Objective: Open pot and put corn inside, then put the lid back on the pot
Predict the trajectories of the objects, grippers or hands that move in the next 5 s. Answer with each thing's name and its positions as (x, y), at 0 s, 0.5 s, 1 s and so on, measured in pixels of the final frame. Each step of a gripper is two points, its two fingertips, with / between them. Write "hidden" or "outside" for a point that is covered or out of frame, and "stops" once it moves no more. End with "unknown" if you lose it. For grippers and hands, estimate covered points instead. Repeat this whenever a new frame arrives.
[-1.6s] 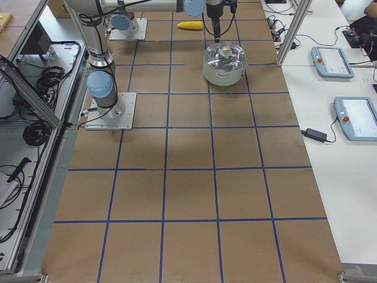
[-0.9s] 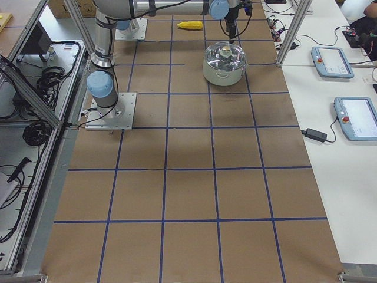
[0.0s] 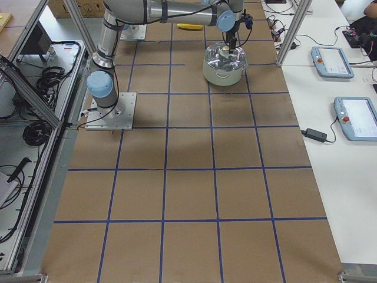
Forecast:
glass pot lid: (225, 55) (225, 55) (225, 55) (225, 55) (226, 51) (227, 46) (230, 55) (233, 64) (235, 71) (236, 74) (238, 77)
robot's left gripper: outside outside outside outside outside outside (194, 2)/(194, 8) (193, 18)/(193, 25) (194, 22)/(193, 28) (195, 23)/(194, 27) (204, 16)/(204, 19)
robot's right gripper: (228, 43)/(230, 53) (227, 46)/(230, 55) (226, 45)/(229, 54) (226, 48)/(228, 54) (227, 48)/(228, 53) (229, 35)/(231, 41) (233, 31)/(236, 37) (230, 46)/(233, 54) (234, 59)/(236, 68) (238, 64)/(239, 72) (239, 65)/(240, 74)

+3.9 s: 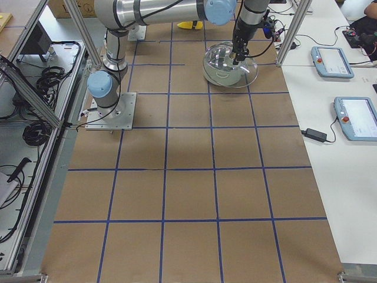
glass pot lid: (234, 70) (236, 73) (237, 76) (239, 78) (239, 78) (239, 78) (240, 77) (240, 78) (240, 78) (241, 76) (240, 71)
yellow corn cob: (190, 25) hidden hidden hidden hidden (225, 49) (225, 64) stops
robot's left gripper: (194, 22)/(193, 28) (194, 24)/(193, 27) (200, 19)/(200, 22) (218, 14)/(218, 16) (228, 31)/(228, 33) (230, 45)/(230, 47) (230, 44)/(231, 51) (231, 25)/(232, 33) outside/(214, 4) outside outside
robot's right gripper: (233, 56)/(235, 64) (237, 63)/(238, 71) (239, 65)/(240, 74) (239, 65)/(240, 73) (240, 65)/(241, 73) (240, 64)/(241, 72) (240, 64)/(241, 72) (240, 66)/(242, 74) (241, 67)/(242, 75) (241, 66)/(242, 74) (242, 56)/(243, 63)

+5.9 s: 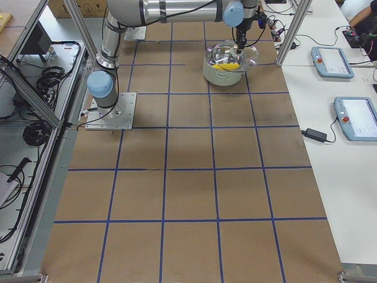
glass pot lid: (235, 57) (229, 55) (223, 54) (222, 53) (223, 54) (224, 55) stops
robot's right gripper: (238, 47)/(239, 53) (228, 49)/(229, 55) (225, 47)/(225, 53) (223, 46)/(223, 51) (225, 47)/(225, 52) (226, 48)/(226, 53) stops

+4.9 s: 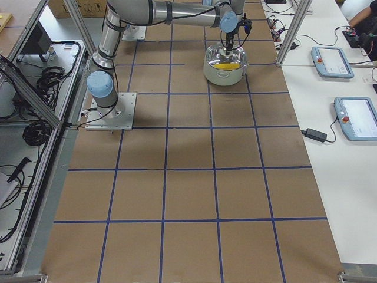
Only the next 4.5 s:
robot's right gripper: (227, 48)/(227, 54) (231, 39)/(231, 49) (232, 34)/(231, 44) (210, 31)/(208, 43) (209, 31)/(208, 43) (212, 34)/(211, 47) (220, 33)/(220, 45) (218, 33)/(218, 45) (212, 35)/(211, 47) (211, 35)/(211, 47)

